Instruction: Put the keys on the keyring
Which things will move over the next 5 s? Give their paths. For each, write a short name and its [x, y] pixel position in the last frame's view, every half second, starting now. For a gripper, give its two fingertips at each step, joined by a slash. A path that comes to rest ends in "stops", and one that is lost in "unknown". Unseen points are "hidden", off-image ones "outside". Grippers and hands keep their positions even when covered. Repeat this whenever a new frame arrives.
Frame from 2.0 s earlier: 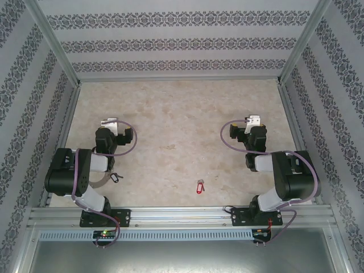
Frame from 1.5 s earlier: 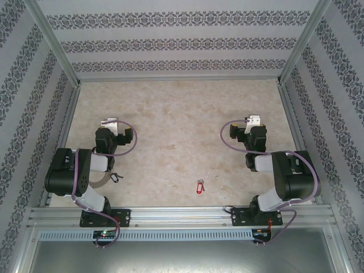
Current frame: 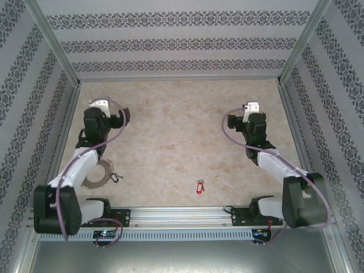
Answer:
large metal keyring disc with small rings: [96, 173] [96, 173] [96, 173] [98, 173] [124, 163] [160, 148] [172, 143] stops
key with black tag: [116, 177] [116, 177] [116, 177] [119, 177] [138, 171] [167, 162] [179, 157] stops
robot's left gripper: [105, 111]/[125, 109] [99, 144]/[118, 133] [103, 173]/[120, 160] [106, 171]/[122, 159] [129, 161]/[147, 152] [164, 143]/[180, 137] [172, 138]/[179, 140] [168, 132]/[176, 134] [155, 147]/[163, 149] [173, 150]/[179, 154] [183, 144]/[188, 149]
robot's right gripper: [233, 114]/[254, 113] [209, 122]/[229, 119] [209, 118]/[229, 115] [213, 115]/[234, 111] [222, 117]/[244, 113] [227, 130]/[248, 129] [224, 140]/[243, 141] [218, 141]/[235, 143] [211, 141]/[228, 142] [212, 142]/[228, 143] [214, 143]/[230, 144]

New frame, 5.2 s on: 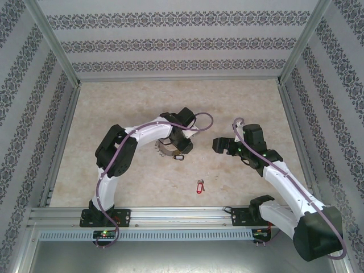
key with black tag: [179, 157] [178, 158] [178, 158] [177, 160] [177, 161] [177, 161] [176, 163] stops
robot's left gripper: [182, 146]/[187, 150] [183, 146]/[187, 150] [183, 148]/[186, 151] [180, 150]/[183, 153] [179, 153]/[181, 155] [180, 153]/[180, 154] [181, 149]/[182, 149] [179, 147]/[182, 150] [177, 151]/[181, 154] [177, 153]/[180, 155] [176, 156]/[178, 157]

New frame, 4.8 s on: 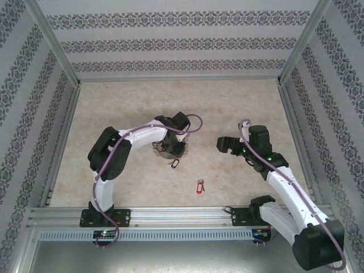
large metal keyring disc with small rings: [170, 146] [170, 146] [171, 146] [176, 148] [180, 150] [184, 154] [186, 156] [186, 156] [185, 154] stops
key with black tag: [175, 163] [175, 163] [175, 162] [177, 156] [179, 150] [180, 147] [181, 151] [182, 152] [181, 151] stops
robot's left gripper: [176, 154]/[179, 155] [177, 157]/[179, 157] [177, 155]/[178, 155] [173, 146]/[173, 146] [177, 140]/[177, 140] [178, 143]/[178, 143] [180, 145]/[180, 145] [181, 146]/[181, 146] [176, 142]/[176, 147] [176, 136]/[177, 143] [178, 134]/[178, 141]
robot's right gripper: [219, 141]/[237, 142] [219, 141]/[237, 142] [220, 140]/[238, 141] [218, 136]/[233, 134] [200, 142]/[208, 135] [192, 143]/[195, 134] [185, 148]/[186, 141] [183, 147]/[183, 146] [185, 147]/[185, 147] [184, 145]/[184, 145] [185, 141]/[185, 140]

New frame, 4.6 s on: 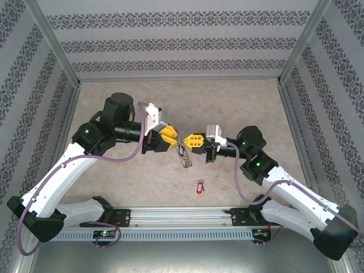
large metal keyring disc with small rings: [183, 152] [183, 153] [183, 154] [183, 153] [180, 153] [178, 155] [176, 157] [175, 163] [171, 164] [164, 163] [164, 162]
key with black tag: [180, 150] [180, 149] [180, 148] [180, 147] [178, 147] [176, 150] [173, 152] [172, 156] [168, 158] [163, 159] [162, 159]
robot's left gripper: [177, 136]/[177, 143] [178, 135]/[178, 141] [179, 135]/[179, 140] [180, 136]/[180, 140] [181, 138]/[181, 139] [181, 139]/[181, 139] [177, 143]/[177, 143] [172, 150]/[172, 150] [167, 152]/[167, 152] [163, 153]/[163, 153] [161, 151]/[161, 152]
robot's right gripper: [184, 143]/[184, 142] [184, 141]/[184, 140] [184, 140]/[184, 140] [184, 140]/[184, 139] [182, 140]/[182, 139] [189, 148]/[191, 136] [204, 146]/[210, 140] [203, 166]/[212, 164] [198, 177]/[208, 176] [197, 181]/[205, 180] [198, 186]/[205, 184]

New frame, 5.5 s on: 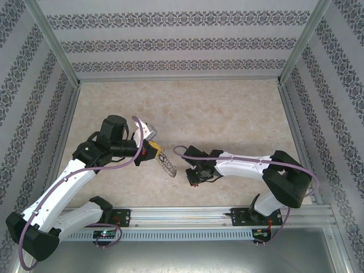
key with red tag: [196, 180] [195, 180] [195, 179] [195, 179] [195, 179] [195, 179] [195, 179] hidden hidden [177, 148] [170, 146]
robot's right gripper: [192, 180]/[194, 179] [190, 176]/[197, 173] [190, 173]/[197, 169] [191, 173]/[195, 171] [190, 172]/[193, 171] [190, 173]/[194, 171] [191, 173]/[194, 172] [192, 173]/[193, 173] [188, 156]/[188, 156] [180, 143]/[180, 142] [173, 142]/[173, 142]

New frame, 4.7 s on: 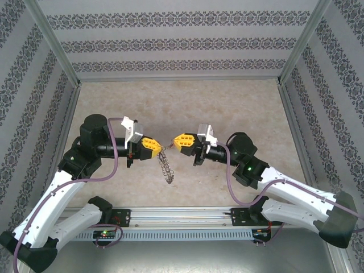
robot's right gripper: [175, 141]/[175, 140] [171, 143]/[172, 143] [169, 144]/[169, 143] [170, 144]/[170, 143] [171, 143]/[171, 143] [169, 143]/[169, 142] [169, 143]/[169, 142] [169, 143]/[170, 142] [168, 142]/[168, 142] [168, 143]/[168, 143] [173, 138]/[173, 138]

